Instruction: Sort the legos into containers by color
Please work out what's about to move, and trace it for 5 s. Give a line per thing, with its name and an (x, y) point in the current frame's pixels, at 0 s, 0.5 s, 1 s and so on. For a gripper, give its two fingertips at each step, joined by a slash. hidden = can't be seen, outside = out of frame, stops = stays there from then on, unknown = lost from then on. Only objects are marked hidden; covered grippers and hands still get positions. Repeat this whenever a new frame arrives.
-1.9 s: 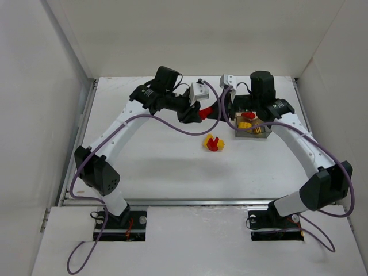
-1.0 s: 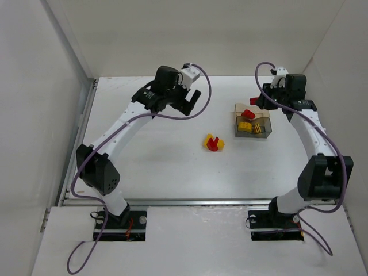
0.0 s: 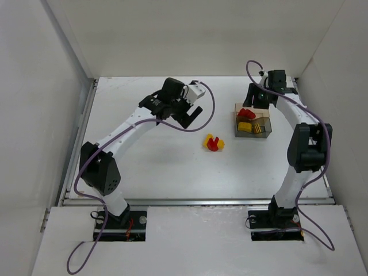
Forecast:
rounded yellow lego: (221, 144) (221, 144) (221, 144) (221, 135) (220, 125) (221, 115) (220, 115) (219, 116) (222, 114) (228, 111) (235, 110)
flat red lego: (216, 142) (216, 142) (216, 142) (216, 134) (216, 125) (217, 116) (216, 117) (215, 118) (218, 116) (224, 114) (230, 113)
rounded red lego: (212, 145) (212, 145) (212, 145) (213, 137) (213, 129) (214, 120) (213, 121) (213, 122) (210, 125) (205, 131) (189, 143)
long yellow lego brick: (208, 141) (208, 141) hidden hidden hidden (208, 121) (208, 121) (207, 122) (205, 126) (200, 131) (184, 142)
robot's left gripper: (178, 106)/(192, 121) (206, 124)/(209, 145) (210, 135)/(208, 153) (212, 140)/(212, 144) (207, 135)/(209, 140) (208, 116)/(211, 122) (207, 119)/(209, 124) (207, 118)/(209, 124) (205, 118)/(208, 124) (200, 127)/(203, 132) (187, 141)/(190, 146)
robot's right gripper: (243, 105)/(253, 107) (242, 95)/(254, 94) (240, 108)/(251, 106) (239, 108)/(249, 107) (236, 110)/(252, 107) (225, 115)/(236, 113) (216, 114)/(225, 113) (215, 115)/(221, 116) (213, 115)/(216, 115) (224, 108)/(228, 109) (233, 108)/(237, 110)

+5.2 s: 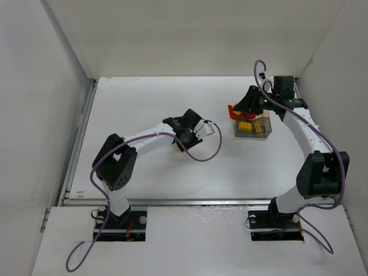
rounded yellow lego: (237, 110) (237, 110) (223, 98) (210, 96) hidden hidden hidden hidden hidden hidden hidden
flat red lego: (232, 113) (232, 113) (219, 101) (204, 98) hidden hidden hidden hidden hidden hidden hidden
robot's left gripper: (183, 142)/(186, 148) (184, 129)/(193, 147) (188, 88)/(201, 110) (200, 95)/(211, 118) (198, 94)/(210, 115) (197, 93)/(209, 114) (198, 93)/(209, 115) (201, 99)/(208, 113) (199, 98)/(210, 120) (199, 100)/(208, 118) (199, 101)/(206, 115)
robot's right gripper: (234, 108)/(238, 110) (233, 110)/(238, 111) (219, 98)/(224, 97) (205, 99)/(210, 98) (204, 98)/(208, 97) (204, 98)/(208, 97) (203, 102)/(208, 101) stops

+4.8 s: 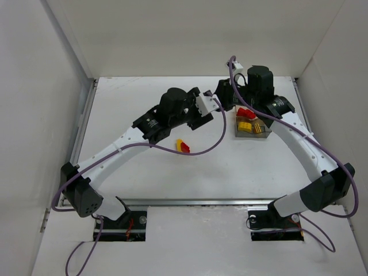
rounded yellow lego: hidden hidden hidden hidden (229, 94) (242, 94) (256, 123) (254, 129) stops
robot's left gripper: (199, 101)/(206, 115) (198, 99)/(208, 120) (200, 98)/(210, 117) (201, 102)/(208, 115) (205, 104)/(212, 117) (199, 107)/(206, 120) (195, 110)/(202, 122) (194, 109)/(201, 121) (201, 106)/(206, 119) (208, 107)/(213, 122) (207, 106)/(212, 120)
robot's right gripper: (202, 104)/(206, 103) (202, 104)/(206, 103) (202, 104)/(206, 103) (202, 105)/(206, 103) (216, 100)/(221, 100) (241, 94)/(246, 95) (254, 120)/(259, 122) (249, 119)/(265, 124) (225, 99)/(239, 92) (205, 113)/(213, 104) (200, 116)/(205, 111)

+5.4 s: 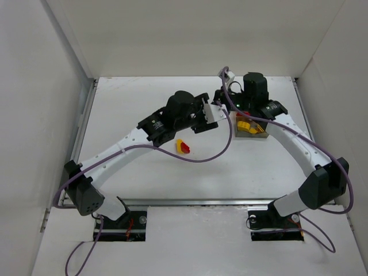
flat red lego: hidden (231, 101) (257, 111) (258, 114) (258, 116) (258, 116) hidden (258, 116) stops
robot's left gripper: (206, 104)/(210, 119) (198, 104)/(210, 125) (185, 102)/(200, 121) (175, 98)/(192, 115) (176, 100)/(192, 117) (168, 127)/(174, 148) (150, 123)/(162, 140) (141, 120)/(158, 134) (131, 118)/(152, 129) (129, 116)/(151, 124) (129, 118)/(150, 126)
robot's right gripper: (200, 114)/(203, 112) (234, 99)/(240, 100) (255, 104)/(260, 109) (259, 109)/(262, 115) (255, 103)/(263, 117) (229, 83)/(248, 89) (215, 103)/(234, 95) (188, 147)/(198, 132) (194, 112)/(211, 97) (183, 133)/(192, 116) (179, 143)/(188, 134)

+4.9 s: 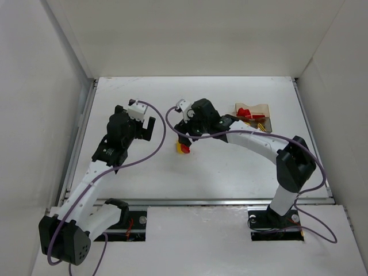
rounded red lego: (185, 148) (185, 148) (185, 148) (183, 140) (181, 132) (178, 127) (176, 128) (177, 127) (183, 123) (205, 115) (245, 106)
long yellow lego brick: (180, 147) (180, 147) (180, 147) (178, 140) (175, 133) (172, 130) (171, 132) (171, 134) (170, 135) stops
robot's left gripper: (128, 117)/(150, 124) (130, 118)/(151, 126) (130, 118)/(151, 127) (131, 119)/(152, 128) (145, 126)/(158, 143) (159, 113)/(163, 134) (169, 118)/(168, 132) (168, 124)/(167, 130) (167, 126)/(166, 131) (167, 128)/(166, 134) (166, 130)/(166, 137)
robot's right gripper: (179, 141)/(188, 131) (181, 148)/(190, 142) (180, 149)/(189, 143) (181, 146)/(184, 144) (180, 140)/(183, 138) (178, 129)/(181, 127) (176, 129)/(178, 128) (176, 128)/(178, 127) (182, 122)/(185, 121) (198, 113)/(201, 113) (248, 102)/(250, 103)

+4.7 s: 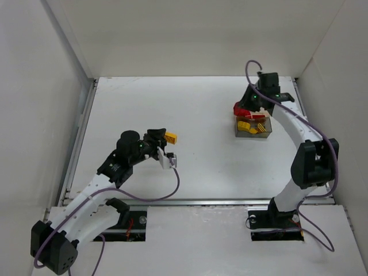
rounded red lego: (237, 108) (250, 105) (251, 109) (253, 113) hidden hidden hidden (253, 113) stops
long yellow lego brick: (170, 138) (170, 136) (173, 132) (176, 129) (180, 124) (182, 120) (186, 114) (229, 115) (254, 121) (257, 126) (257, 126)
robot's left gripper: (166, 130)/(166, 137) (166, 130)/(166, 137) (165, 130)/(166, 137) (169, 126)/(171, 133) (177, 125)/(180, 132) (176, 121)/(179, 128) (171, 116)/(184, 136) (171, 125)/(184, 143) (170, 127)/(184, 145) stops
robot's right gripper: (237, 106)/(240, 107) (252, 102)/(255, 103) (256, 100)/(266, 105) (224, 98)/(238, 96) (185, 125)/(190, 114) (177, 127)/(182, 121) (180, 119)/(183, 117) (230, 110)/(235, 110) (249, 126)/(254, 128) (248, 122)/(262, 127) (283, 92)/(303, 101)

